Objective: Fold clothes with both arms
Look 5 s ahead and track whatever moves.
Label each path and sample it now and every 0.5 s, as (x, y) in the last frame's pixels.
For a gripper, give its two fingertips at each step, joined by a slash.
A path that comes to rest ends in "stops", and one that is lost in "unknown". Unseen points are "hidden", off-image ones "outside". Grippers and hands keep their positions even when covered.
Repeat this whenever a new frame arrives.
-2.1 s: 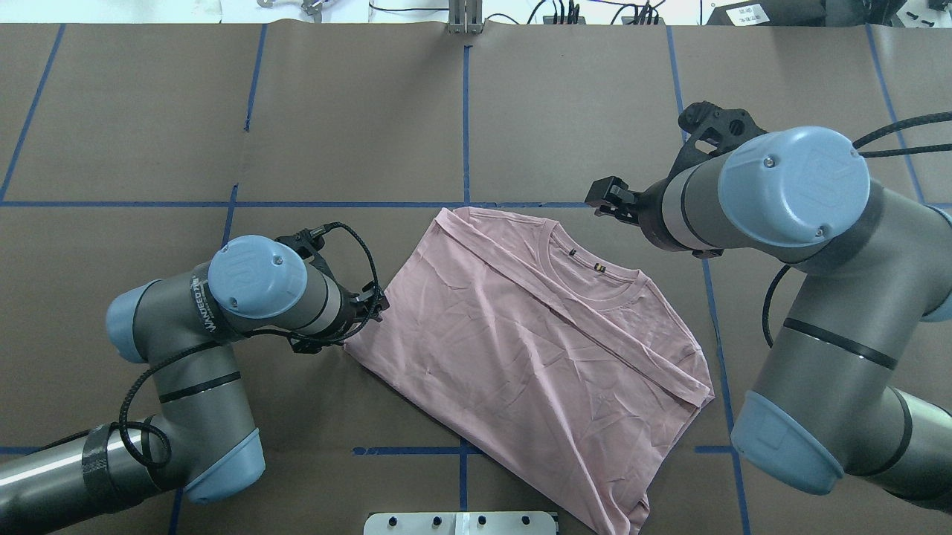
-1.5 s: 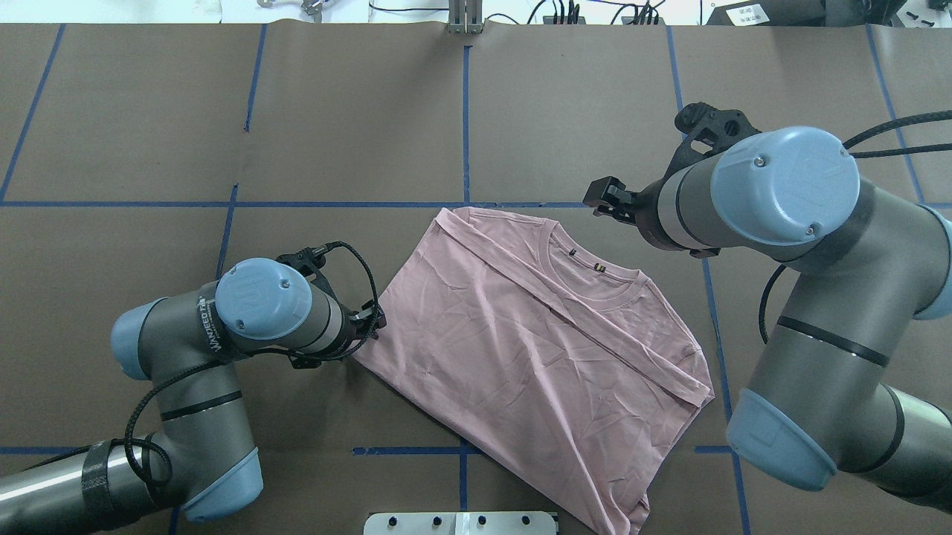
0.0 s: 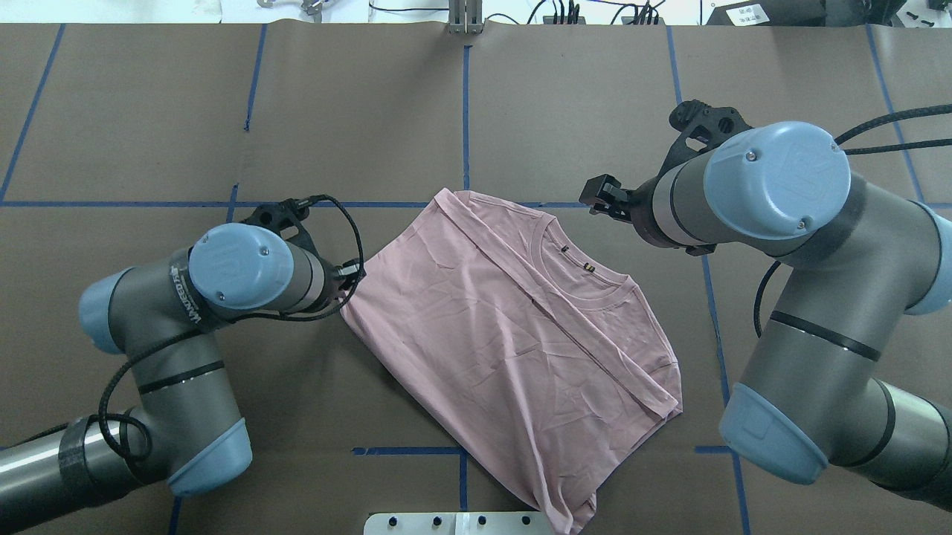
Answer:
pink T-shirt: (516, 346) (460, 271) (451, 250) stops
robot's left gripper: (338, 222)/(340, 222) (366, 121)/(367, 120) (349, 111)/(364, 102) (323, 120)/(345, 106) (321, 120)/(342, 107) (321, 122)/(343, 109) stops
robot's right gripper: (597, 210)/(657, 238) (602, 205)/(661, 234) (580, 200)/(637, 228) (519, 246)/(572, 274) (489, 321)/(532, 353) (491, 340)/(528, 370) (495, 341)/(531, 371) (502, 350)/(538, 379) (503, 356)/(536, 382) stops

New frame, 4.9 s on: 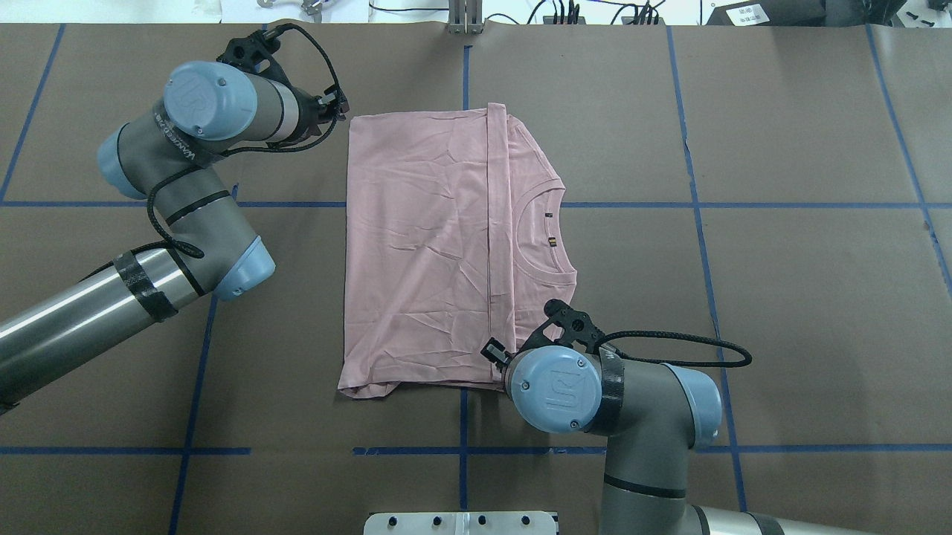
pink T-shirt: (451, 251) (451, 251) (451, 251) (451, 251) (451, 251) (454, 253) (457, 254) (457, 254) (464, 273) (476, 299) (476, 263)
robot's left gripper: (319, 129)/(341, 116) (319, 129)/(341, 116) (319, 129)/(341, 115) (321, 140)/(344, 125) (325, 237)/(348, 219) (334, 348)/(359, 327) (347, 398)/(374, 377) (361, 395)/(368, 389) (368, 384)/(369, 383) (364, 363)/(365, 362) (380, 265)/(381, 264)
robot's right gripper: (506, 361)/(536, 384) (513, 366)/(529, 379) (519, 368)/(520, 368) (518, 362)/(518, 363) (527, 362)/(528, 363) (533, 363)/(534, 364) (534, 364)/(534, 364) (534, 364)/(534, 364) (539, 377)/(540, 377) (565, 376)/(566, 376) (550, 232)/(550, 232)

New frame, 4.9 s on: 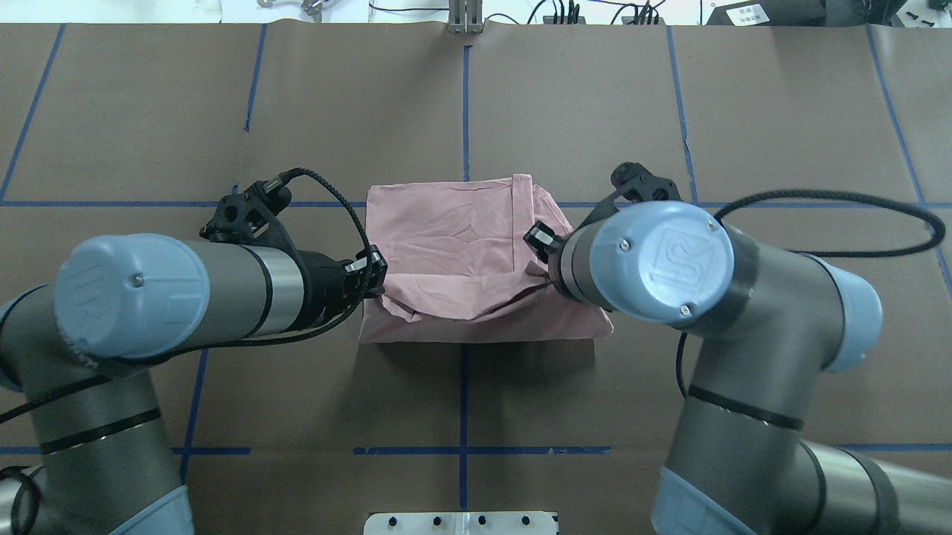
pink T-shirt: (476, 265) (477, 259) (472, 249) (466, 238) stops
robot's left gripper: (378, 285)/(379, 285) (373, 240)/(374, 239) (371, 179)/(372, 179) (308, 115)/(337, 103) (228, 118)/(275, 111) outside/(46, 72) outside outside outside outside outside
robot's right gripper: (556, 265)/(556, 266) (537, 193)/(537, 193) (539, 178)/(540, 179) (547, 113)/(575, 129) (644, 96)/(694, 112) (843, 39)/(902, 45) outside outside outside outside outside

